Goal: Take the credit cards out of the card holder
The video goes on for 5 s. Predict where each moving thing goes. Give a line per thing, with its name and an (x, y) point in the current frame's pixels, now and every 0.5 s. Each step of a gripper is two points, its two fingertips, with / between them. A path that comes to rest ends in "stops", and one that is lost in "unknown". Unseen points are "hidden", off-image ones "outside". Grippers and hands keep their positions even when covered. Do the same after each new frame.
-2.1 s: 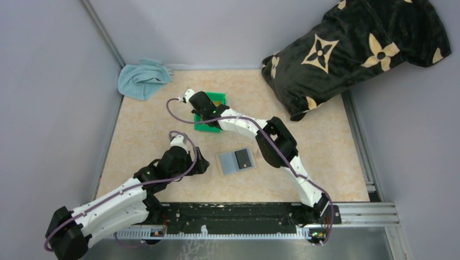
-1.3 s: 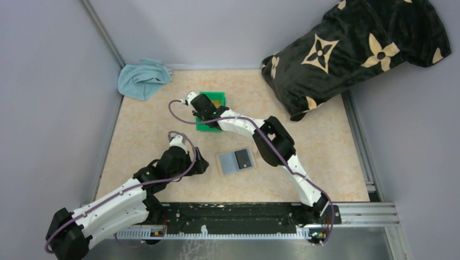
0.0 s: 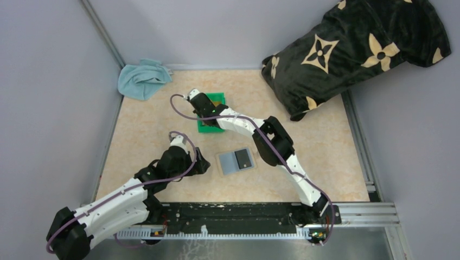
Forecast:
robot's left gripper: (192, 165)/(208, 163) (191, 165)/(208, 163) (195, 163)/(210, 162) (215, 162)/(223, 163) (230, 163)/(240, 164) (234, 163)/(242, 163) (235, 163)/(243, 163) (232, 163)/(240, 163) (234, 162)/(242, 162) (235, 162)/(242, 162) (234, 164)/(239, 164)
robot's right gripper: (211, 116)/(211, 116) (219, 111)/(219, 111) (226, 109)/(228, 108) (248, 138)/(248, 138) (253, 156)/(253, 156) (253, 159)/(253, 159) (252, 159)/(252, 159) (251, 159)/(252, 159) (252, 160)/(252, 159) (248, 163)/(249, 162) (246, 160)/(247, 160)

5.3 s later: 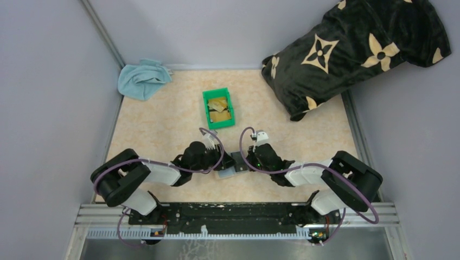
grey-blue card holder: (233, 164) (231, 164) (230, 165) (228, 167) (227, 167) (226, 168) stops
black credit card: (239, 162) (238, 162) (237, 163) (235, 164) (230, 166) (225, 167) (220, 165) (223, 159) (231, 150) (235, 149) (242, 142)
robot's left gripper: (234, 162)/(239, 162) (237, 161)/(241, 161) (240, 164)/(240, 164) (235, 166)/(236, 165) (229, 168)/(231, 167) (225, 168)/(226, 168) (217, 166)/(217, 166) (219, 162)/(219, 162) (232, 151)/(232, 151) (233, 148)/(233, 148) (225, 147)/(225, 147)
robot's right gripper: (245, 160)/(245, 160) (245, 160)/(245, 160) (245, 160)/(245, 160) (242, 162)/(242, 162) (241, 162)/(241, 162) (240, 163)/(240, 163) (238, 162)/(239, 162) (236, 161)/(239, 159) (233, 159)/(236, 156) (237, 158)/(237, 158) (245, 151)/(245, 151)

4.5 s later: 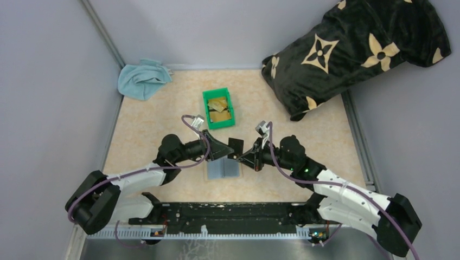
black credit card: (235, 149) (242, 142) (239, 149) (237, 150) (236, 151) (237, 152) (239, 155) (239, 153) (235, 123) (232, 93) (236, 91)
robot's left gripper: (233, 148)/(233, 148) (225, 146)/(225, 147) (222, 129)/(227, 134) (230, 136)/(237, 138) (227, 137)/(239, 139) (228, 145)/(241, 147) (227, 146)/(240, 145) (223, 150)/(236, 148) (212, 139)/(223, 137) (209, 120)/(219, 118) (199, 110)/(213, 106)
robot's right gripper: (237, 158)/(237, 158) (245, 151)/(245, 151) (244, 155)/(244, 155) (242, 160)/(242, 160) (241, 160)/(241, 159) (241, 160)/(241, 160) (244, 160)/(244, 160) (246, 157)/(246, 157) (241, 133)/(241, 133) (236, 96)/(236, 96) (240, 93)/(241, 93)

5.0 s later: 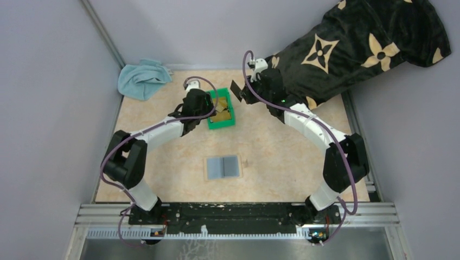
green plastic bin: (218, 108) (218, 108) (220, 115) (221, 122) (221, 129) stops
black credit card: (236, 91) (237, 95) (236, 97) (228, 106) (226, 118) (226, 117) (224, 120) stops
gold credit card: (217, 106) (217, 106) (220, 113) (222, 121) (222, 127) (222, 127) (222, 128) hidden hidden hidden hidden
robot's left gripper: (200, 111)/(213, 107) (205, 115)/(209, 114) (208, 119)/(208, 119) (208, 125)/(209, 125) (204, 129)/(210, 130) (203, 127)/(210, 128) (202, 128)/(209, 129) (203, 130)/(210, 130) stops
robot's right gripper: (241, 93)/(241, 93) (242, 97)/(242, 97) (241, 100)/(241, 100) (233, 108)/(233, 108) (229, 119)/(229, 119) (230, 116)/(230, 116) (227, 120)/(227, 120) (224, 131)/(227, 126) (218, 132)/(218, 132) (212, 136)/(212, 136) (221, 129)/(221, 129)

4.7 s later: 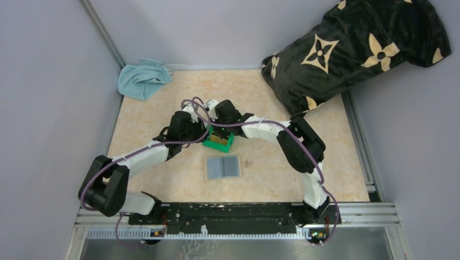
green plastic bin: (221, 131) (224, 129) (227, 127) stops
black credit card: (223, 124) (226, 121) (230, 119) stops
robot's left gripper: (202, 133)/(209, 133) (202, 133)/(209, 133) (206, 149)/(216, 149) (219, 168)/(219, 168) (217, 165)/(217, 165) (216, 165)/(216, 165) (216, 165)/(216, 165) (214, 165)/(214, 165) (209, 161)/(209, 161) (207, 165)/(207, 165) (206, 170)/(206, 170)
robot's right gripper: (216, 134)/(216, 134) (224, 127)/(225, 127) (223, 125)/(227, 122) (236, 171)/(240, 169) (236, 167)/(236, 167) (234, 168)/(236, 167) (229, 169)/(233, 167) (220, 172)/(225, 169) (211, 168)/(215, 166) (222, 160)/(224, 159) (233, 167)/(233, 167)

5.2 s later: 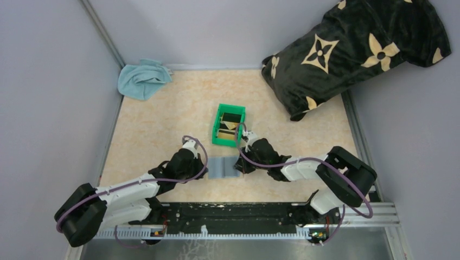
robot's right gripper: (234, 166)/(234, 166) (239, 166)/(239, 166) (239, 167)/(239, 167) (232, 167)/(232, 167) (229, 166)/(229, 166) (227, 167)/(227, 167) (220, 168)/(226, 165) (218, 163)/(225, 161) (218, 161)/(223, 159) (220, 162)/(226, 159) (222, 163)/(228, 160)

